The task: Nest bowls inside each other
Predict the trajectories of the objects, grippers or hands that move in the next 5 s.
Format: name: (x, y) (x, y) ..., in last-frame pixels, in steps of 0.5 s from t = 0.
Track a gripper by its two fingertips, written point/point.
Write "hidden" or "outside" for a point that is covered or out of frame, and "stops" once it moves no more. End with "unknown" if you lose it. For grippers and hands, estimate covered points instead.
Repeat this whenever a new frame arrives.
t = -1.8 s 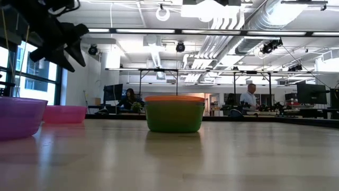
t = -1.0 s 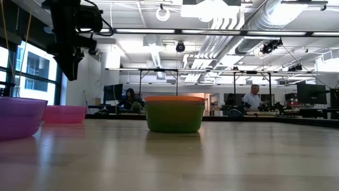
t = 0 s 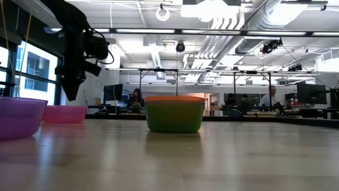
pink bowl: (64, 114) (64, 114) (64, 114) (64, 114) (64, 114) (73, 114) (77, 108) (98, 88) (118, 68) (143, 56) (165, 59)
robot's left gripper: (74, 100)/(71, 101) (76, 107)/(74, 107) (79, 107)/(78, 107) (77, 107)/(75, 107) (75, 115)/(74, 116) (76, 115)/(76, 115) (81, 106)/(81, 106) (104, 90)/(104, 90) (119, 77)/(119, 77) (144, 64)/(144, 64) (162, 72)/(162, 72)

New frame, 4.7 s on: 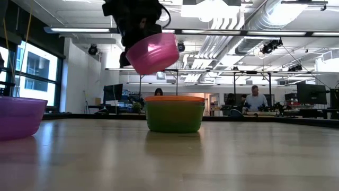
pink bowl: (153, 54) (173, 62) (173, 74) (174, 87) (173, 95) (168, 97) (170, 101) (171, 104) (171, 107) stops
robot's left gripper: (148, 68)/(148, 68) (172, 73)/(172, 73) (166, 86)/(166, 86) (168, 93)/(168, 93) (168, 105)/(168, 105) (162, 106)/(162, 106) (169, 100)/(171, 98) (170, 91)/(173, 87) (140, 79)/(137, 74) (133, 33)/(127, 24) (115, 13)/(107, 1)

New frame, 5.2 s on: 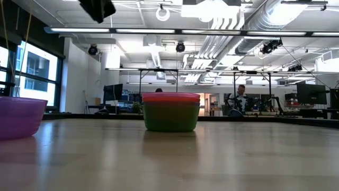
purple bowl: (8, 118) (8, 118) (8, 118) (8, 118) (8, 118) (9, 118) (20, 113) (71, 86) (123, 60) (148, 71) (163, 82)
robot's left gripper: (101, 22)/(92, 10) (87, 36)/(77, 26) (50, 64)/(34, 55) (36, 80)/(16, 72) (38, 100)/(17, 95) (34, 111)/(22, 108) (35, 109)/(35, 109) (81, 80)/(81, 80) (128, 65)/(128, 65) (163, 70)/(163, 70) (170, 83)/(170, 83)

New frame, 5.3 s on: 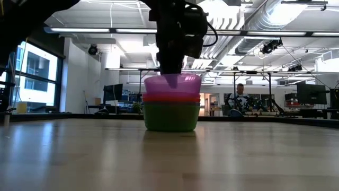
purple bowl: (173, 90) (175, 96) (176, 100) (177, 103) stops
robot's left gripper: (173, 89)/(173, 89) (173, 98)/(173, 98) (173, 98)/(173, 94) (159, 77)/(157, 73) (157, 26)/(156, 19) outside outside outside stops
robot's right gripper: outside outside outside outside outside/(321, 9) outside outside outside outside outside outside

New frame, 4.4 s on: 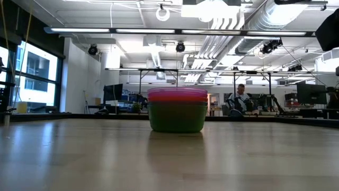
yellow bowl: hidden hidden hidden hidden hidden hidden (248, 12) (199, 43) (177, 71) (179, 86) (177, 94)
robot's right gripper: outside outside outside outside outside outside (254, 14)/(254, 14) (213, 44)/(213, 44) (194, 70)/(194, 70) (202, 77)/(202, 77) (195, 87)/(195, 87)

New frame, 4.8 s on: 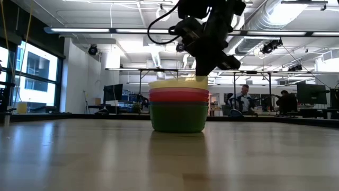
pink bowl: (179, 107) (176, 107) (173, 107) (169, 107) stops
purple bowl: (179, 103) (176, 103) (173, 102) (169, 102) stops
yellow bowl: (179, 94) (176, 95) (173, 96) (169, 97) stops
green bowl: (179, 118) (176, 118) (172, 119) (169, 119) stops
orange bowl: (179, 111) (176, 111) (173, 111) (169, 111) stops
blue-grey bowl: (179, 115) (176, 115) (172, 115) (169, 115) stops
robot's left gripper: outside outside outside outside outside outside outside (104, 9)/(105, 3) (102, 11)/(102, 5) (93, 32)/(91, 28) (91, 38)/(88, 35)
robot's right gripper: (199, 81)/(199, 81) (195, 89)/(195, 89) (195, 93)/(195, 93) (188, 87)/(191, 89) (178, 50)/(181, 54) (187, 7)/(187, 10) outside outside outside outside outside

